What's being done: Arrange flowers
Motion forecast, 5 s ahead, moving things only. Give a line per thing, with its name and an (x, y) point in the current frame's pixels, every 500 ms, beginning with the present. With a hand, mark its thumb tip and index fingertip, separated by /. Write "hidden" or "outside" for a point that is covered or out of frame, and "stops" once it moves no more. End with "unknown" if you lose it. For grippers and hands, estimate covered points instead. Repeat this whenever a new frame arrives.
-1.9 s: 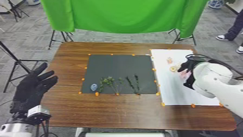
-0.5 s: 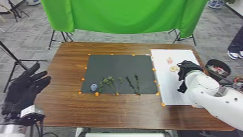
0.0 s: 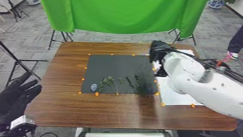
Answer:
left black-gloved robot hand: (29, 73)/(37, 81) (32, 68)/(39, 76) (34, 63)/(42, 71) (36, 60)/(44, 68) (37, 59)/(44, 67) (33, 61)/(41, 68) (31, 67)/(39, 75) (35, 70)/(43, 78) (43, 68)/(50, 76) (44, 67)/(52, 75) (45, 67)/(53, 75)
right black-gloved robot hand: (154, 62)/(151, 61) (135, 68)/(132, 67) (116, 74)/(112, 72) (106, 76)/(103, 74) (105, 76)/(100, 74) (105, 75)/(98, 73) (107, 65)/(95, 64) (142, 57)/(130, 57) (181, 62)/(170, 61) (195, 67)/(185, 66) (198, 73)/(189, 72)

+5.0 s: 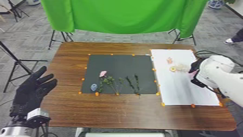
large pink flower: (194, 73) hidden hidden hidden (154, 57) (123, 69) (108, 77) (106, 80) (107, 82) (108, 84) (110, 87)
left black-gloved robot hand: (45, 67)/(53, 75) (45, 68)/(53, 76) (45, 68)/(52, 76) (44, 69)/(51, 77) (40, 70)/(48, 78) (39, 70)/(46, 78) (41, 67)/(49, 76) (43, 65)/(51, 73) (44, 66)/(51, 74) (44, 67)/(52, 75) (44, 69)/(51, 77)
right black-gloved robot hand: (198, 73)/(189, 72) (195, 75)/(188, 75) (194, 76)/(190, 74) (191, 73)/(187, 72) (163, 61)/(160, 60) (127, 70)/(123, 69) (112, 78)/(108, 76) (109, 80)/(105, 79) (110, 82)/(106, 81) (110, 84)/(105, 82) (113, 84)/(103, 82)

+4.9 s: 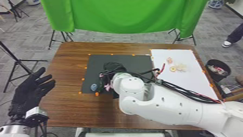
daisy with yellow centre: (173, 69) (173, 69) hidden hidden (173, 69) (173, 69) (172, 70) (170, 69) (153, 59) (123, 74) (118, 79)
left black-gloved robot hand: (44, 68)/(51, 76) (43, 70)/(51, 78) (45, 72)/(53, 79) (48, 71)/(55, 79) (49, 71)/(57, 78) (50, 70)/(57, 78) (49, 70)/(56, 78) (47, 70)/(55, 78) (46, 72)/(54, 79) (46, 72)/(54, 79) (47, 69)/(55, 77)
right black-gloved robot hand: (112, 84)/(103, 83) (115, 81)/(104, 80) (136, 70)/(125, 70) (165, 61)/(156, 61) (179, 63)/(169, 63) (178, 69)/(169, 69) (175, 71)/(170, 71) (173, 70)/(169, 70) (156, 60)/(153, 60) (126, 76)/(123, 75) (121, 80)/(118, 78)

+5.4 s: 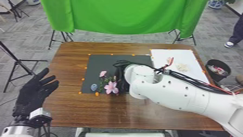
cream white flower: (181, 68) (181, 68) hidden (181, 68) (181, 68) hidden hidden hidden (145, 61) (129, 70) (130, 76)
right black-gloved robot hand: (120, 80)/(116, 78) (122, 80)/(116, 76) (137, 64)/(127, 63) (170, 59)/(159, 59) (186, 64)/(177, 64) (185, 68)/(178, 67) (186, 70)/(181, 69) (177, 65)/(173, 64) (147, 61)/(143, 60) (131, 70)/(128, 69) (132, 75)/(128, 74)

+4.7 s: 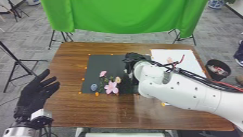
peach flower: (170, 61) (170, 61) (170, 61) (170, 61) hidden hidden hidden (172, 61) (176, 62) hidden hidden
left black-gloved robot hand: (49, 70)/(56, 78) (50, 70)/(57, 77) (50, 70)/(57, 78) (49, 71)/(56, 79) (51, 70)/(58, 78) stops
right black-gloved robot hand: (131, 73)/(128, 72) (133, 76)/(128, 75) (134, 76)/(125, 74) (134, 71)/(124, 71) (155, 57)/(145, 57) (165, 59)/(155, 60) (168, 61)/(158, 62) (174, 59)/(164, 58) (178, 61)/(169, 61) (175, 63)/(167, 64) (171, 63)/(164, 63)

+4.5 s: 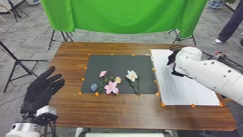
left black-gloved robot hand: (54, 67)/(61, 75) (52, 69)/(59, 77) (51, 70)/(58, 78) (50, 71)/(57, 79) (51, 70)/(58, 78) (51, 70)/(58, 78) (51, 71)/(58, 79) (50, 72)/(57, 79) (49, 71)/(56, 79) (42, 69)/(50, 77) (34, 67)/(43, 74)
right black-gloved robot hand: (175, 63)/(167, 64) (171, 63)/(164, 63) (166, 62)/(161, 62) (161, 64)/(157, 63) (153, 76)/(150, 75) (149, 83)/(144, 81) (150, 82)/(142, 80) (150, 81)/(139, 79) (152, 72)/(141, 72) (158, 43)/(158, 52) (177, 35)/(173, 45)

